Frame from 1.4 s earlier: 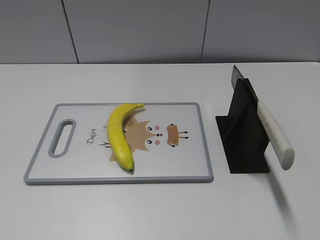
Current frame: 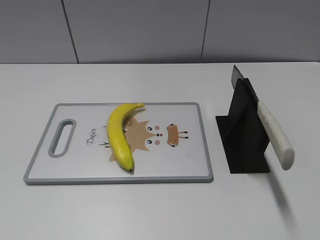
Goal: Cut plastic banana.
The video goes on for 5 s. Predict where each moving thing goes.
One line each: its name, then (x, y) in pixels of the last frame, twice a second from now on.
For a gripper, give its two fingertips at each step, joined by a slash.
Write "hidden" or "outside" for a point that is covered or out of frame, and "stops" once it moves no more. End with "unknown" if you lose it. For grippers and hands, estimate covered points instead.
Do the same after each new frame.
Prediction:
white-handled kitchen knife: (262, 116) (262, 116) (262, 116) (262, 116) (262, 116) (263, 115) (266, 111) (261, 98) (242, 73) (217, 61) (182, 64)
robot's left gripper: outside outside outside outside outside outside outside outside outside outside outside/(10, 71)
robot's right gripper: outside outside outside (302, 115)/outside (267, 138)/(297, 134) (259, 156)/(285, 152) (265, 146)/(277, 145) (276, 109)/(287, 108) (269, 88)/(277, 83) (246, 67)/(250, 59) (208, 70)/(209, 63)

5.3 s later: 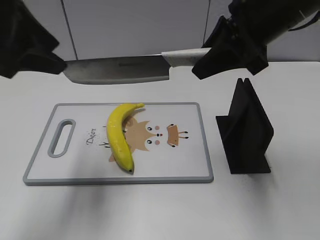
white-handled kitchen knife: (160, 65) (153, 73) (147, 81) (143, 90) (144, 101) (145, 113) (146, 114) (147, 101) (148, 89) (156, 95) (166, 81)
robot's left gripper: (60, 47)/(66, 74) (79, 72)/(81, 86) (78, 84)/(78, 86) (79, 87)/(79, 88) (79, 101)/(79, 101) (94, 131)/(94, 132) (94, 124)/(94, 125) (88, 100)/(89, 101) (87, 95)/(87, 99) (85, 82)/(89, 102) (65, 51)/(82, 75)
robot's right gripper: (194, 74)/(194, 67) (183, 79)/(184, 72) (183, 77)/(183, 70) (183, 98)/(184, 91) (181, 103)/(181, 96) (185, 135)/(185, 129) (186, 126)/(186, 120) (188, 102)/(188, 95) (187, 96)/(187, 89) (190, 99)/(190, 93) (192, 89)/(194, 83)

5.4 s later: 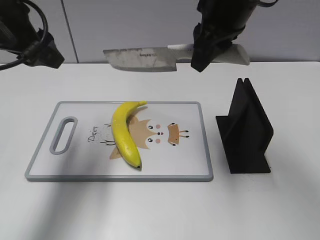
white-handled kitchen knife: (174, 58) (210, 49) (259, 62) (273, 81) (274, 96) (273, 108) (269, 117) (266, 120) (265, 122) stops
robot's left gripper: (38, 46)/(62, 67) outside/(11, 78) outside outside outside outside stops
robot's right gripper: (196, 68)/(201, 63) (214, 57)/(223, 54) (266, 80)/(277, 79) (285, 104)/(298, 104) (282, 119)/(294, 119) (273, 127)/(285, 127) (269, 135)/(281, 135) (256, 132)/(287, 131) (261, 122)/(295, 118) (319, 132)/outside outside

